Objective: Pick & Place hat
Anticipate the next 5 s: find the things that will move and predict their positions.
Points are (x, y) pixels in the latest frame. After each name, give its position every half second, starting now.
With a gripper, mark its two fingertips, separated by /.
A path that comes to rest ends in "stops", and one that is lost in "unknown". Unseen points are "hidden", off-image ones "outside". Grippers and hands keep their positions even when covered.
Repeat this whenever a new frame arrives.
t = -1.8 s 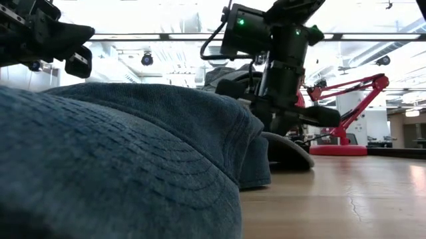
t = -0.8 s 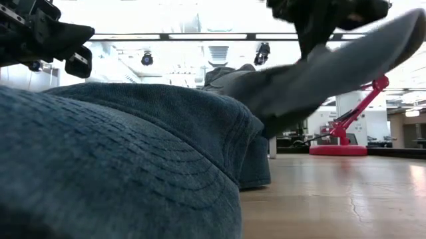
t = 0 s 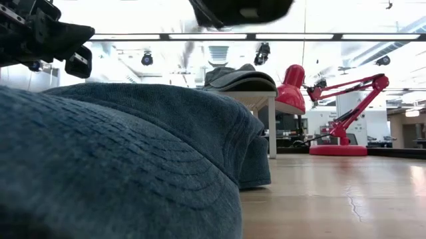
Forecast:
gray baseball cap: (242, 5) hidden (248, 1) (245, 13) (241, 31) (237, 47) (237, 54) (237, 57) (238, 61) stops
robot's right gripper: outside outside outside outside (247, 16)/(247, 16) (242, 32)/(242, 32) (247, 41)/(247, 41) (247, 46)/(247, 46) (248, 49)/(248, 49) (245, 48)/(250, 50) (247, 30)/(254, 34)

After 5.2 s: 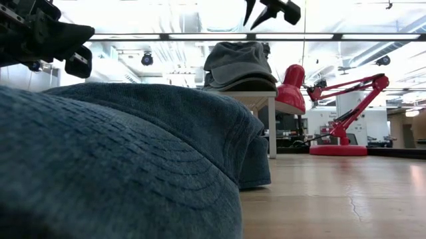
robot's left gripper: (88, 26)/(88, 26) (88, 26)/(88, 26) (88, 26)/(88, 26) (74, 1)/(74, 1) (74, 9)/(74, 9) (82, 16)/(82, 16) (104, 6)/(104, 6) (131, 6)/(131, 6) (116, 53)/(116, 53) (98, 71)/(98, 71) (97, 73)/(97, 73)
robot's right gripper: (245, 26)/(250, 29) (244, 51)/(244, 51) (245, 44)/(245, 44) (261, 19)/(261, 19) (284, 4)/(284, 4) (294, 1)/(294, 1) (304, 7)/(304, 7) (311, 6)/(311, 6) (333, 4)/(333, 4) (345, 15)/(345, 15) (340, 32)/(340, 32)

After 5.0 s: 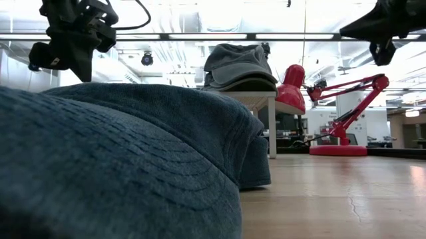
robot's left gripper: (97, 73)/(97, 73) (98, 73)/(98, 73) (99, 75)/(99, 75) (73, 110)/(73, 110) (71, 117)/(71, 117) (74, 117)/(74, 117) (77, 119)/(91, 114) (71, 133)/(94, 131) (66, 168)/(91, 168) (70, 170)/(79, 170) (76, 151)/(77, 151)
robot's right gripper: (340, 32)/(340, 32) (344, 25)/(344, 25) (343, 33)/(343, 33) (340, 48)/(340, 48) stops

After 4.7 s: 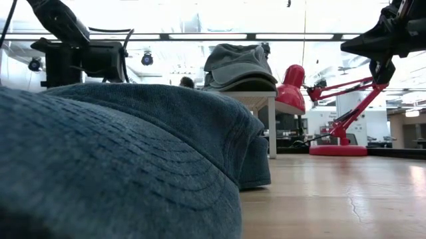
blue baseball cap: hidden hidden (69, 51) (119, 41) (163, 50) (171, 71) (176, 82) stops
robot's left gripper: (78, 165)/(79, 164) (71, 130)/(72, 130) (91, 68)/(92, 68) (134, 38)/(134, 38) (165, 52)/(166, 52) (172, 74)/(173, 74) (178, 85)/(179, 84) (182, 86)/(183, 86) (180, 86)/(184, 86) (179, 84)/(189, 82) (174, 70)/(186, 67)

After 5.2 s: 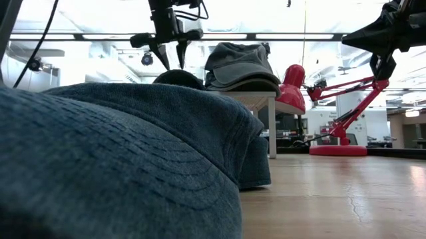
robot's left gripper: (174, 71)/(186, 67) (164, 64)/(176, 59) (120, 27)/(140, 19) outside/(14, 4) outside outside outside outside outside outside outside

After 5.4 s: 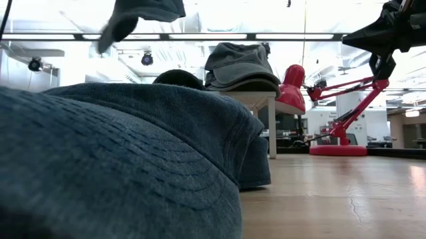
blue baseball cap: (141, 13) (160, 27) (168, 54) (178, 67) (180, 66) (175, 62) (178, 68) (179, 70) stops
robot's left gripper: (137, 3)/(138, 3) (159, 18)/(160, 18) (168, 48)/(169, 48) (178, 62)/(179, 61) (181, 60)/(182, 60) (176, 56)/(177, 56) (181, 65)/(182, 64) (181, 68)/(185, 67) (181, 68)/(189, 64) (177, 61)/(187, 55) (172, 45)/(182, 38)

